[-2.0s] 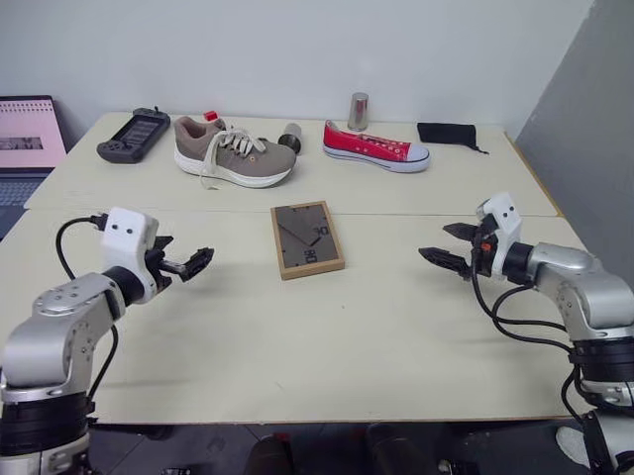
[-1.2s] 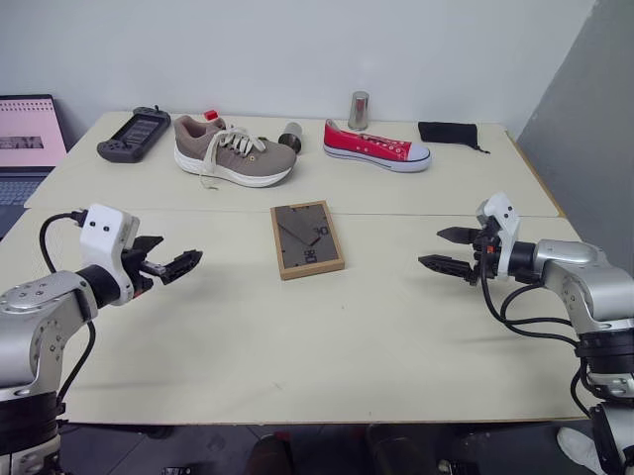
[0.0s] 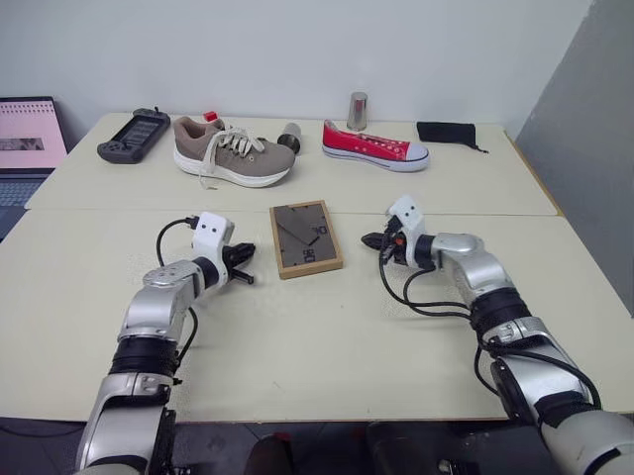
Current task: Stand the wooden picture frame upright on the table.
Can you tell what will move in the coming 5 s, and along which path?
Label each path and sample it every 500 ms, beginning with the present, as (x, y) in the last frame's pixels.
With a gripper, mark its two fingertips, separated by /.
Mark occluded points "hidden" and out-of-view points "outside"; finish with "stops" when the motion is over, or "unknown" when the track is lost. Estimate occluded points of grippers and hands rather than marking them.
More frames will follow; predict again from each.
wooden picture frame: (307, 239) (307, 239) (322, 257) (337, 281) (348, 297) (350, 299) (350, 299) (353, 300) (354, 300) (359, 300) (362, 301)
left gripper: (255, 248)/(253, 245) (275, 245)/(273, 242) (289, 263)/(287, 260) (302, 287)/(301, 283) (311, 302)/(310, 299) (314, 302)/(313, 299) (257, 283)/(256, 280) (252, 300)/(254, 297) (266, 301)/(273, 295) (295, 302)/(302, 298) (320, 305)/(327, 300)
right gripper: (361, 240)/(363, 237) (339, 243)/(341, 240) (355, 266)/(357, 263) (372, 292)/(374, 289) (383, 306)/(384, 303) (385, 306)/(386, 303) (405, 291)/(406, 288) (404, 296)/(405, 293) (403, 294)/(404, 291) (400, 296)/(401, 293) (395, 300)/(396, 297)

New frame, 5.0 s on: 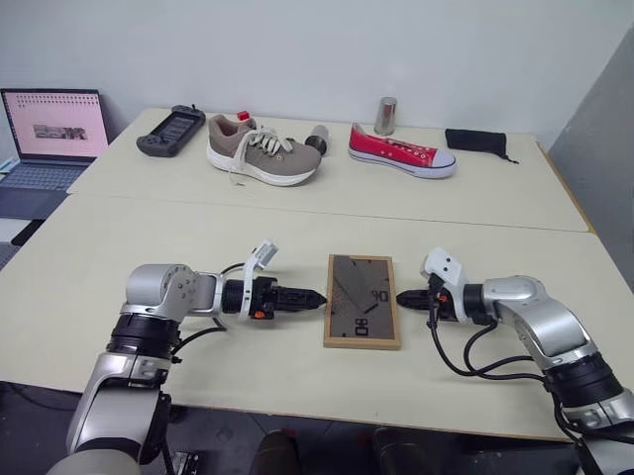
wooden picture frame: (362, 301) (354, 303) (344, 305) (339, 306) (329, 285) (319, 264) (315, 245) (317, 241) (317, 245) (317, 254) (324, 275)
left gripper: (320, 305)/(327, 300) (324, 311)/(332, 308) (327, 317)/(334, 315) (330, 319)/(336, 317) (320, 302)/(326, 299) (310, 284)/(316, 282) (307, 268)/(313, 265) (308, 266)/(314, 263) (307, 270)/(313, 267) (306, 277)/(312, 274) (304, 292)/(310, 289)
right gripper: (395, 300)/(396, 297) (387, 299)/(388, 296) (377, 298)/(378, 295) (369, 299)/(371, 296) (383, 290)/(384, 287) (396, 281)/(397, 278) (372, 266)/(376, 250) (326, 248)/(333, 214) (324, 265)/(323, 221) (372, 267)/(376, 229) (376, 255)/(379, 206)

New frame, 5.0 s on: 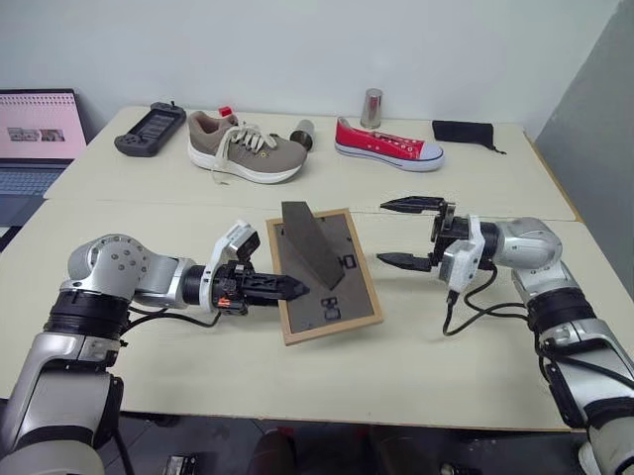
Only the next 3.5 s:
wooden picture frame: (324, 275) (335, 285) (344, 294) (348, 285) (347, 211) (342, 200) (338, 218) (339, 225)
left gripper: (304, 292)/(310, 289) (313, 302)/(319, 299) (321, 311)/(327, 309) (306, 303)/(317, 286) (271, 269)/(254, 254) (271, 268)/(247, 244) (275, 273)/(250, 246) (277, 275)/(252, 246)
right gripper: (376, 255)/(379, 206) (360, 255)/(359, 228) (347, 255)/(343, 246) (353, 250)/(350, 241) (357, 222)/(352, 233) (351, 223)/(342, 236) (346, 241)/(337, 251) (346, 248)/(337, 257)

